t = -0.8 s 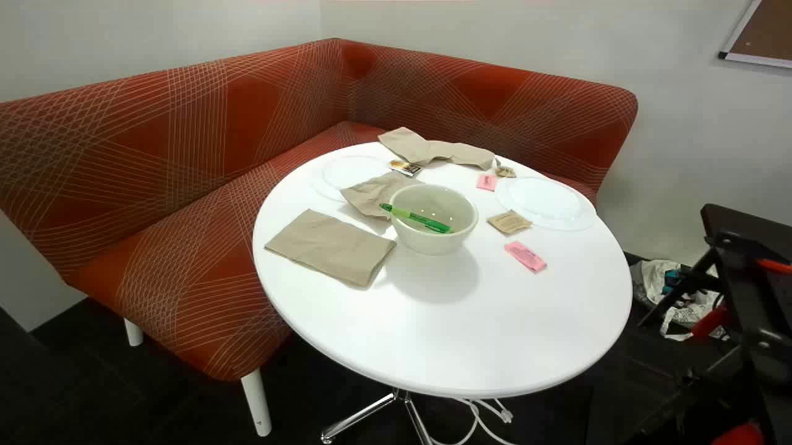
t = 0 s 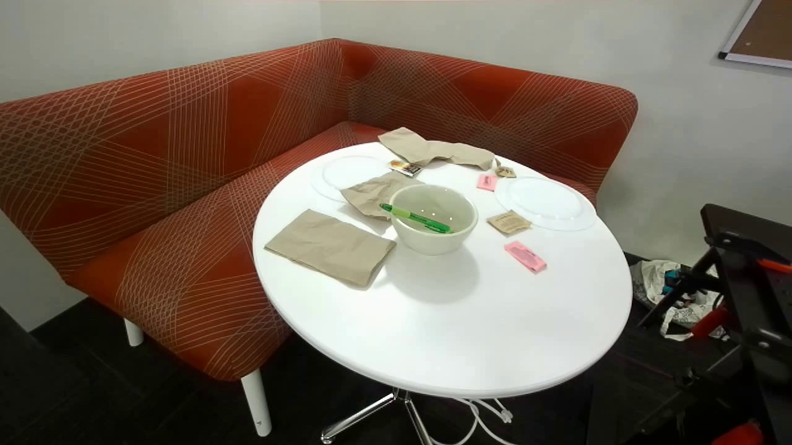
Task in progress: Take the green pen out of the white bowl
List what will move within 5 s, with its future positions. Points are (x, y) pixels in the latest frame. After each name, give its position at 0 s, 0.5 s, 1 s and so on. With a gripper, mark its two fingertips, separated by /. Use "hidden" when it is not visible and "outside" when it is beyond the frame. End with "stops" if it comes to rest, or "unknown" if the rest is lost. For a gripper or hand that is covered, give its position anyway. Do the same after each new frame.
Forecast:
gripper: outside outside (520, 80)/(556, 105) (512, 118)/(551, 146) (500, 115)/(536, 144) (468, 140)/(499, 174) (449, 167)/(477, 199) (428, 184)/(446, 209) (409, 195)/(427, 221) (401, 215)/(412, 232) (403, 225)/(406, 229)

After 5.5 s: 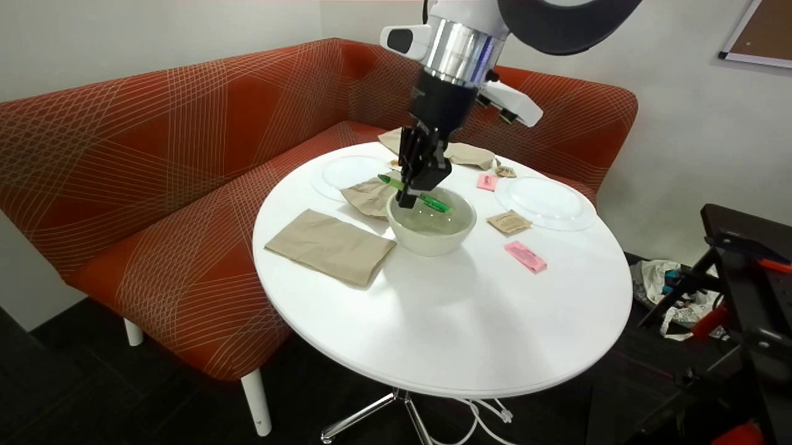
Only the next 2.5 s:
green pen: (415, 194) (466, 203) (518, 213) (567, 224) (541, 246) (510, 282)
gripper: (404, 200)/(406, 205) (423, 166)/(426, 170) (487, 190)/(492, 196) (545, 234)/(553, 240) (528, 253)/(534, 260) (487, 257)/(500, 273)

